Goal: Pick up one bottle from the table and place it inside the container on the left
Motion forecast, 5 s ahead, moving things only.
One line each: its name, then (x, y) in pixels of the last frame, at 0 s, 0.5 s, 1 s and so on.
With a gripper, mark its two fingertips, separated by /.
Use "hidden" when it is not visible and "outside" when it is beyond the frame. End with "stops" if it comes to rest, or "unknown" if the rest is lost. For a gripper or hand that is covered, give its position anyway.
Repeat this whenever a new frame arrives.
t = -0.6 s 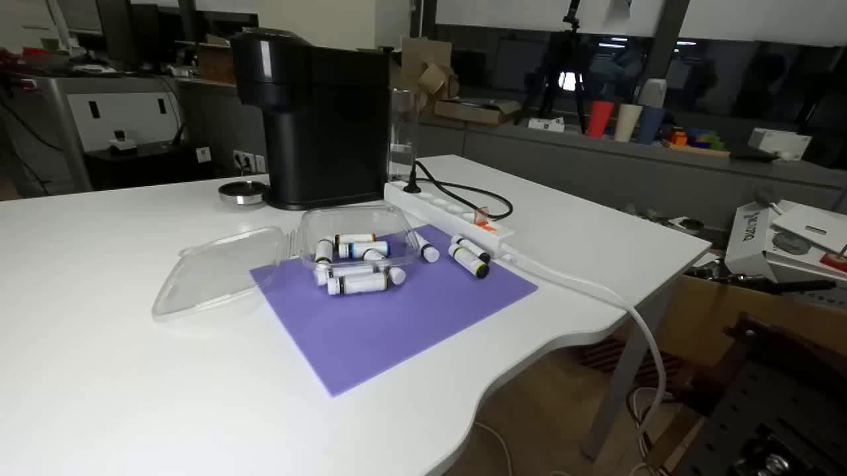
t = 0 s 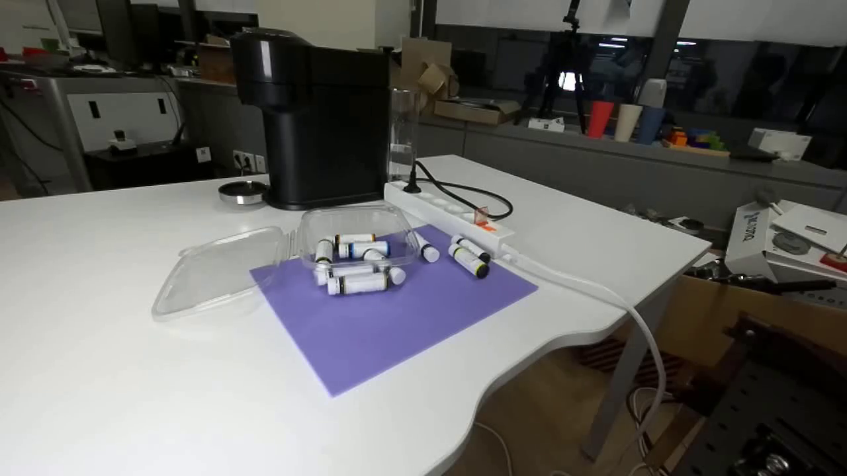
gripper: outside outside outside (534, 17)/(482, 17) (505, 64)/(455, 60) (521, 95)/(471, 94) (551, 161)/(506, 171) (555, 218)/(511, 233) (526, 228)/(483, 242) (510, 234)/(468, 247) (504, 249)/(464, 262)

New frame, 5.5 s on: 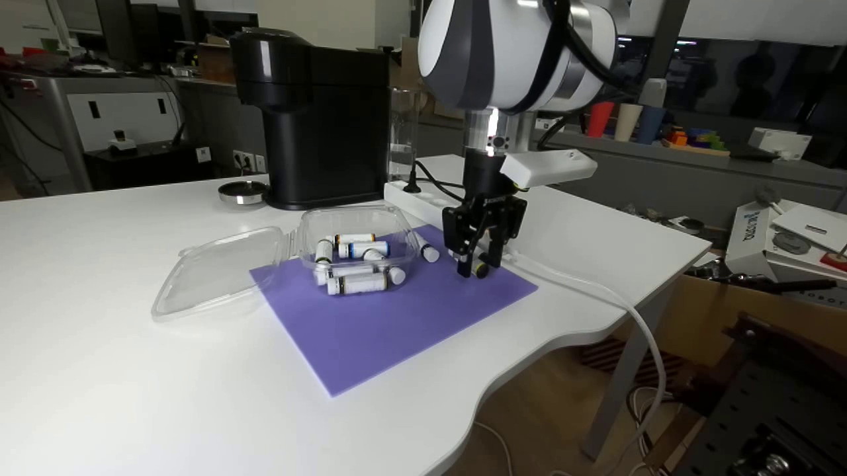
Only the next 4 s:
white bottle with yellow band and black cap: (468, 260) (461, 258) (447, 223) (422, 170) (400, 168) (386, 189) (376, 212) (368, 233) (359, 245)
gripper: (493, 263)/(466, 273) (485, 268)/(473, 272) (469, 230)/(456, 234) (445, 175)/(431, 178) (424, 171)/(410, 174) (409, 197)/(395, 201) (401, 216)/(388, 220) (391, 226)/(376, 231) (395, 215)/(359, 228)

